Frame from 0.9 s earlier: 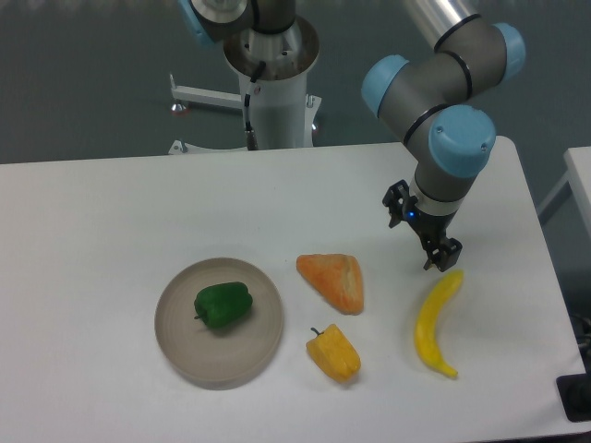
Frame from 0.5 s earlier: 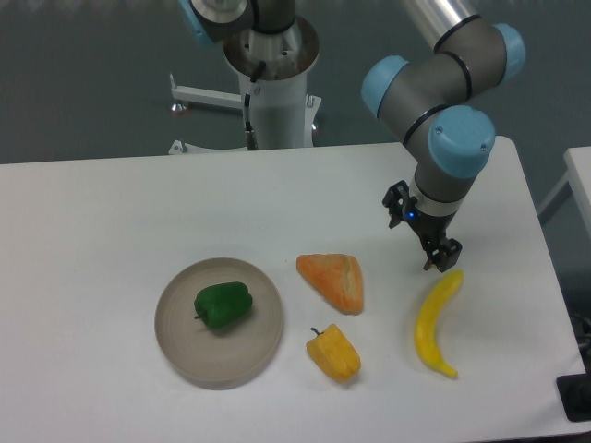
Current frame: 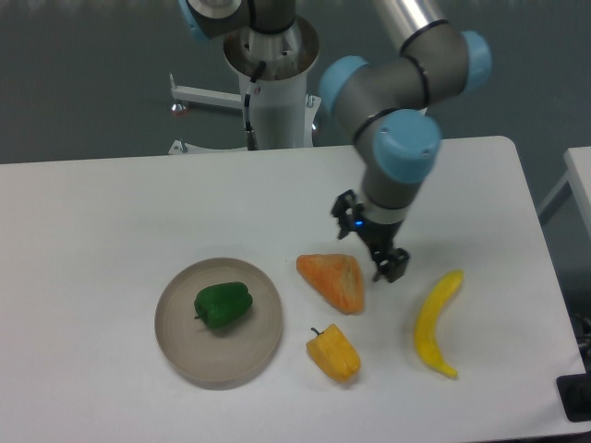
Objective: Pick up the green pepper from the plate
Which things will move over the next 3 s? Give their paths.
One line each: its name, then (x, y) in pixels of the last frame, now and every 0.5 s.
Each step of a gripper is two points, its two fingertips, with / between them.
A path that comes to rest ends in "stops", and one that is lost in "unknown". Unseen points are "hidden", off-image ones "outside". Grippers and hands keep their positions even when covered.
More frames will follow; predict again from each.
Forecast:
green bell pepper: (223, 305) (223, 305) (223, 305) (223, 305) (221, 307) (248, 290) (339, 249)
gripper: (379, 275)/(346, 236) (297, 295)/(262, 261) (253, 314)/(223, 278) (242, 314)/(214, 277) (231, 309)/(226, 301) (257, 287)/(252, 283) (344, 256)/(340, 254)

